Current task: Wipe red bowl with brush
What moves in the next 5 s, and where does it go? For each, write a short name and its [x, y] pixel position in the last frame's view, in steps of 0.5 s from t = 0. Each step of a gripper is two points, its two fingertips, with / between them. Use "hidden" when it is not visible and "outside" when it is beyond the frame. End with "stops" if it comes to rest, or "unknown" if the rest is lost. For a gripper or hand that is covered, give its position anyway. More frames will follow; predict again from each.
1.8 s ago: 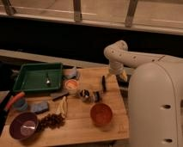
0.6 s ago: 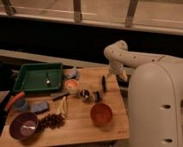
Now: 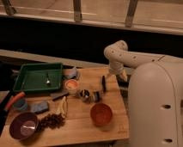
robot's right gripper: [109, 78]/[127, 80] [109, 78]/[127, 79] [102, 76]/[120, 77] [97, 79]/[115, 80] [97, 85]/[114, 85] [97, 87]/[114, 87] [97, 90]/[114, 90] [98, 92]/[114, 93] [102, 93]/[109, 93] [105, 91]/[106, 91] [103, 87]/[104, 87]

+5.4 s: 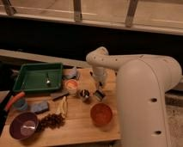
black-handled brush: [98, 87] [101, 90] [103, 92] [102, 94] [102, 99] [104, 100] [106, 102] [103, 106] [98, 107] [97, 104] [102, 105]
robot's right gripper: [103, 87]/[104, 87] [107, 92]/[108, 92] [107, 92]/[108, 92] [107, 94]/[108, 94] [108, 98]/[109, 98] [107, 98]/[109, 98] [112, 102]/[113, 101] [109, 107]/[110, 107] [103, 108]/[104, 108] [102, 104]/[104, 103] [109, 104]/[110, 104]

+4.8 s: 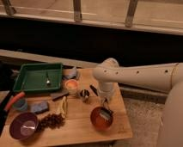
black-handled brush: [102, 103] [103, 107] [96, 105] [100, 99] [106, 100] [99, 104] [97, 100] [96, 100] [95, 102] [96, 102] [103, 100]
robot's right gripper: [107, 103]/[108, 102] [108, 107]/[109, 107] [101, 104]/[103, 104] [105, 99]/[106, 99] [110, 100]/[112, 100] [104, 104]/[106, 104] [101, 100]/[102, 100] [107, 99]/[108, 99] [106, 104]/[108, 104] [100, 102]/[101, 102] [107, 99]/[108, 98]

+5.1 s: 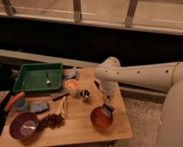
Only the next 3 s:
black-handled brush: [105, 99] [106, 104] [92, 102] [97, 100] [103, 104] [98, 106] [96, 103]
robot's right gripper: [109, 99]/[110, 99] [111, 104]/[112, 104] [98, 102]/[99, 101] [102, 99]/[103, 99] [110, 104]/[111, 104] [99, 106]/[101, 106] [102, 101]/[103, 101]

